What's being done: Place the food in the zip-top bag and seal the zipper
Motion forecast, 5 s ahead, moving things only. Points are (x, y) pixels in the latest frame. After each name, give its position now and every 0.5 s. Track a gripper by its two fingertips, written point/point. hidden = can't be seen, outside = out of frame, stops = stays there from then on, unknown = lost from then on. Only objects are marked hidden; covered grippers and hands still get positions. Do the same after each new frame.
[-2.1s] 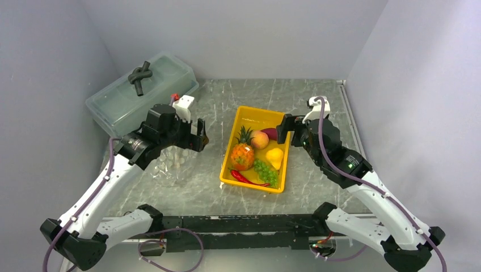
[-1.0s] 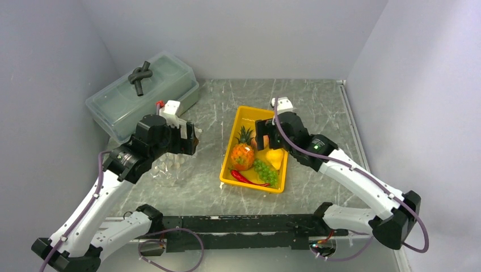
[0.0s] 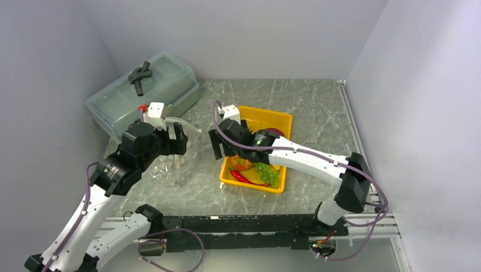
yellow plastic bin: (256, 149) (256, 149) (256, 149) (256, 149) (256, 149) (257, 148) (263, 143) (270, 140) (278, 140) (286, 141) (286, 141)
toy pineapple: (243, 151) (243, 151) (243, 151) (243, 151) (243, 151) (244, 151) (250, 148) (259, 147) (266, 148) (273, 149) (274, 150)
toy peach: (259, 140) (259, 140) (259, 140) (259, 140) (259, 140) (259, 139) (261, 134) (265, 131) (272, 131) (280, 132) (280, 132)
purple sweet potato: (272, 134) (272, 134) (272, 134) (272, 134) (272, 134) (272, 133) (272, 127) (273, 122) (280, 122) (287, 123) (288, 123)
yellow pear: (275, 157) (275, 157) (275, 157) (275, 157) (275, 157) (276, 156) (280, 148) (286, 142) (293, 142) (301, 143) (301, 144)
red chili pepper: (246, 180) (246, 180) (246, 180) (246, 180) (246, 180) (248, 179) (258, 177) hidden hidden hidden (286, 174)
robot's right gripper: (217, 149)/(237, 142) (211, 162)/(226, 158) (213, 166)/(226, 165) (218, 171)/(228, 171) (221, 170)/(227, 170) (222, 169)/(226, 169) (232, 169)/(236, 168) (249, 170)/(252, 169) (264, 172)/(267, 171) (262, 171)/(270, 169) (253, 157)/(267, 155)

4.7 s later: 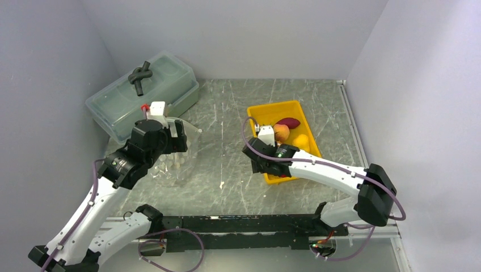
clear zip-top bag: (174, 152) (174, 152) (174, 152) (174, 152) (174, 152) (174, 152) (174, 152) (174, 152) (174, 153) (176, 151) (181, 145)
robot's left gripper: (160, 137)/(185, 137) (161, 140)/(185, 134) (155, 140)/(179, 132) (146, 148)/(171, 139) (145, 151)/(170, 143) (146, 153)/(171, 148) stops
robot's right gripper: (258, 165)/(270, 163) (251, 155)/(267, 152) (228, 140)/(250, 134) (204, 132)/(224, 123) (183, 125)/(199, 111) (177, 121)/(187, 108) (171, 123)/(178, 112) (170, 127)/(174, 117) (173, 137)/(175, 129) (179, 138)/(179, 137) (182, 137)/(182, 137)

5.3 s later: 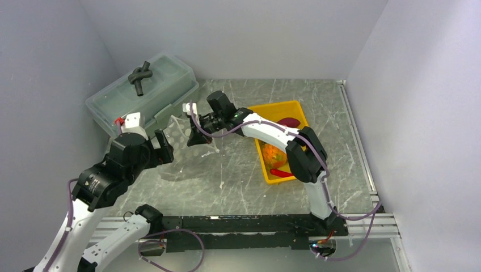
clear zip-top bag: (185, 150) (190, 157) (196, 167) (199, 170) (199, 170) (199, 170) (202, 167) (204, 162) (202, 157) (198, 151) (200, 152)
robot's left gripper: (147, 152)/(172, 147) (138, 140)/(165, 135) (143, 125)/(171, 124) (170, 127)/(195, 133) (188, 141)/(207, 150) (193, 144)/(209, 153) (199, 148)/(199, 148) (192, 138)/(192, 138) (187, 133)/(187, 133) (180, 128)/(180, 128) (174, 124)/(174, 124)
robot's right gripper: (187, 145)/(187, 145) (197, 147)/(197, 147) (204, 159)/(204, 159) (206, 169)/(206, 168) (205, 170)/(205, 169) (204, 172)/(204, 172) (210, 172)/(210, 172) (217, 181)/(216, 181) (212, 183)/(211, 182) (212, 175)/(211, 164) (224, 151)/(229, 136)

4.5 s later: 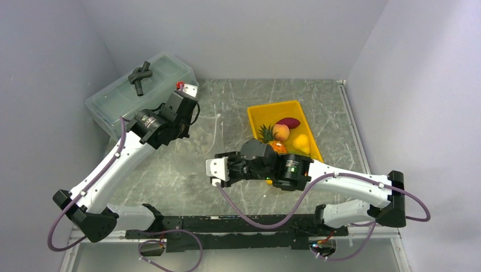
toy pineapple: (274, 150) (274, 150) (274, 150) (274, 150) (274, 149) (274, 149) (274, 148) (274, 147) (276, 139) (269, 132) (258, 129)
clear zip-top bag: (198, 150) (201, 152) (204, 154) (207, 156) (205, 157) (204, 158) (203, 159) (203, 159) (203, 159) (205, 159) (207, 158)
robot's left gripper: (180, 127)/(180, 127) (174, 123)/(174, 123) (176, 117)/(176, 117) (183, 129)/(183, 129) (185, 138)/(185, 138) (184, 138)/(184, 138) (184, 138)/(184, 138) (184, 138)/(184, 138) (184, 138)/(184, 138) (187, 139)/(187, 139) (194, 138)/(194, 138)
robot's right gripper: (213, 172)/(212, 160) (226, 147)/(233, 131) (246, 131)/(262, 118) (258, 131)/(277, 124) (262, 132)/(281, 128) (259, 129)/(275, 125) (263, 135)/(272, 132) (268, 134)/(268, 133) (273, 115)/(273, 114) (274, 109)/(275, 109) (265, 104)/(265, 104)

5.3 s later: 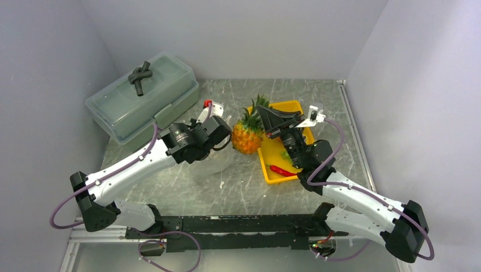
toy pineapple: (250, 130) (250, 126) (243, 126) (239, 125) (233, 126) (229, 129) (227, 132) (225, 134) (223, 139) (216, 151) (220, 148)
clear zip-top bag: (210, 157) (210, 156) (211, 157) (211, 157) (209, 157) (207, 157) (204, 156) (202, 156) stops
robot's left gripper: (198, 139)/(198, 139) (196, 136)/(196, 136) (200, 140)/(200, 140) (203, 143)/(203, 143) (205, 143)/(205, 143) (203, 140)/(203, 140) (204, 139)/(204, 139) (208, 139)/(208, 139) stops
robot's right gripper: (259, 104)/(259, 104) (262, 101)/(262, 101) (256, 100)/(256, 100) (250, 100)/(251, 99) (247, 99)/(247, 100) (242, 105)/(243, 105) (238, 111)/(238, 111) (237, 110)/(237, 110) (233, 114)/(233, 114) (226, 127)/(227, 127) (229, 123)/(229, 124)

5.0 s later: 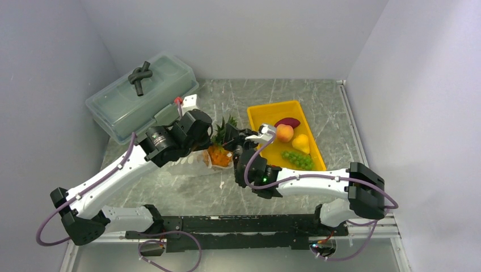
toy pineapple: (220, 147) (214, 149) (213, 147) (211, 148) (208, 151) (206, 154) stops
robot's left gripper: (209, 138)/(209, 138) (204, 139)/(204, 139) stops
robot's right gripper: (229, 123)/(229, 123) (224, 124)/(226, 125) (219, 123)/(227, 125) (220, 121)/(230, 122) (235, 117)/(245, 118) (257, 121)/(267, 122) (253, 121)/(263, 121) (247, 116)/(264, 117) (239, 132)/(257, 126) (223, 145)/(238, 135) (218, 149)/(230, 142)

